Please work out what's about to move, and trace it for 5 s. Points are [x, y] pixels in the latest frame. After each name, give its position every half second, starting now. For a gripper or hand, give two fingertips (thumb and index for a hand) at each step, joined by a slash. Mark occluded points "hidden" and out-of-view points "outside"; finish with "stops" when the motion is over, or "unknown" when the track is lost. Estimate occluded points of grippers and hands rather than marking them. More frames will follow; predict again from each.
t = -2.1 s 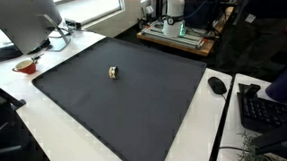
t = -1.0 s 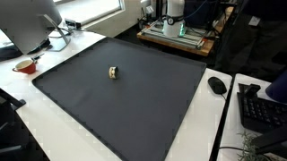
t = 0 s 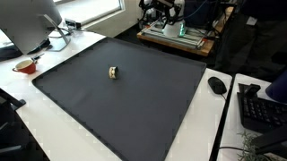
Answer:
human hand: outside outside outside [252, 8]/[251, 15] [256, 6]/[253, 11] [260, 2]/[256, 5] [264, 1]/[258, 3] outside outside outside outside
gripper: [143, 18]/[161, 27] [142, 19]/[160, 28] [140, 31]/[155, 40] [133, 46]/[145, 51] [120, 54]/[131, 54] [121, 60]/[131, 57] [123, 73]/[130, 64] [121, 75]/[127, 66] [116, 80]/[122, 70] [114, 80]/[118, 73] [111, 82]/[115, 75]

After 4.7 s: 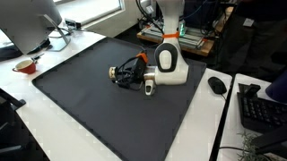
small beige patterned ring: [113, 72] [112, 72] [110, 74] [108, 76] [110, 74] [112, 72] [114, 72] [114, 72] [114, 72] [113, 70] [111, 67]
gripper: [112, 81]/[116, 74] [111, 82]/[114, 76] [112, 79]/[112, 79] [113, 80]/[114, 77] [113, 82]/[117, 74] [111, 79]/[117, 72] [111, 76]/[115, 71] [112, 76]/[115, 72] [113, 76]/[116, 72] [113, 75]/[116, 71] [110, 71]/[113, 67]

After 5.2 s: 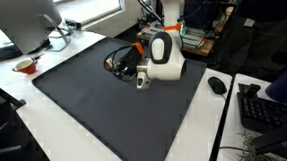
small beige patterned ring: [110, 65] [110, 64] [110, 64] [111, 65] [112, 68] [113, 71] [113, 72] [114, 73] [114, 74] stops
gripper: [109, 70]/[113, 66] [109, 69]/[113, 66] [109, 69]/[113, 66] [109, 70]/[113, 66] [111, 72]/[114, 69] [112, 75]/[115, 72] [112, 77]/[115, 73] [111, 78]/[116, 73] [110, 80]/[118, 71] [117, 82]/[125, 72] [124, 69]/[134, 62]

